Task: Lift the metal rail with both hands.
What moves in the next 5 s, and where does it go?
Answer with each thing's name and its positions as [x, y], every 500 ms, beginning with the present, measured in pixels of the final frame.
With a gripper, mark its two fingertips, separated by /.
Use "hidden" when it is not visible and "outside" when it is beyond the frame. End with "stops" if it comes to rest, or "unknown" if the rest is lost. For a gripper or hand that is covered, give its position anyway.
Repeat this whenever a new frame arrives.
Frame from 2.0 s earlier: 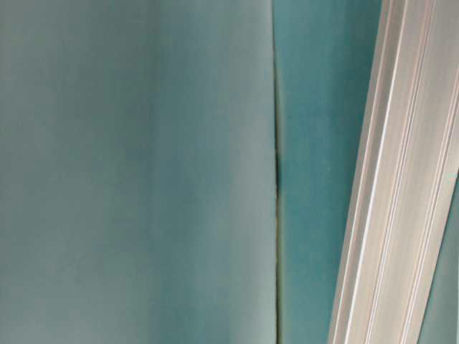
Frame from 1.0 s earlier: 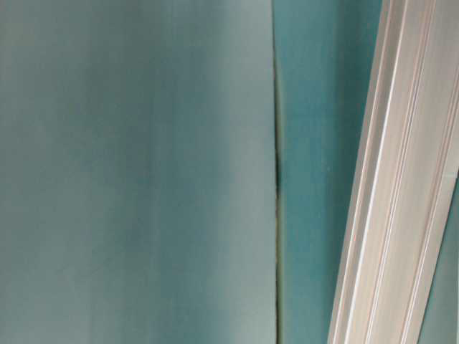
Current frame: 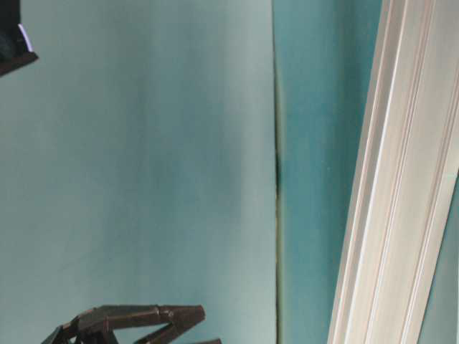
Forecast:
silver metal rail: [406, 173] [406, 173] [406, 173] [406, 173] [406, 173] [406, 173] [407, 173] [406, 173] [386, 172] [277, 166] [164, 158]
left gripper: [203, 313]/[219, 343] [241, 312]/[255, 343] [293, 317]/[306, 343] [334, 317]/[351, 343] [367, 312]/[391, 343] [376, 318]/[398, 343] [384, 327]/[406, 343] [383, 328]/[405, 343] [365, 331]/[385, 343] [270, 331]/[287, 343] [169, 331]/[184, 343]

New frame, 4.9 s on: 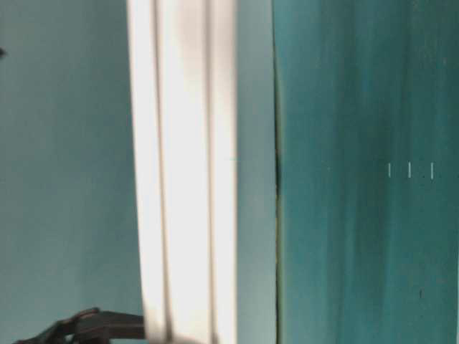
silver metal rail: [186, 161] [63, 142] [0, 133] hidden hidden hidden [133, 160] [248, 173] [325, 181] [357, 181] [380, 178]
left gripper: [190, 332]/[204, 343] [90, 328]/[108, 343] outside outside outside outside [121, 342]/[134, 343] [240, 343]/[255, 343] [318, 343]/[335, 343] [350, 343]/[367, 343] [374, 343]/[392, 343]
right gripper: outside outside outside outside outside outside outside [239, 0]/[251, 0] [311, 0]/[326, 0] [353, 0]/[369, 0] [377, 0]/[392, 0]

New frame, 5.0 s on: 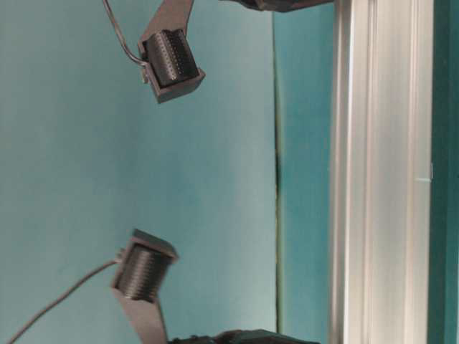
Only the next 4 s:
silver metal rail: [380, 178] [395, 175] [399, 176] [404, 177] stops
left gripper: [374, 343]/[392, 343] [389, 343]/[407, 343] [395, 343]/[412, 343] [401, 343]/[418, 343] [402, 343]/[419, 343] [402, 343]/[419, 343] [390, 340]/[411, 343] outside outside
right gripper: [377, 0]/[392, 0] [391, 0]/[407, 0] [396, 0]/[412, 0] [401, 0]/[417, 0] [403, 0]/[419, 0] [402, 0]/[418, 0] [395, 5]/[413, 0] [341, 14]/[364, 1] [292, 21]/[318, 3]

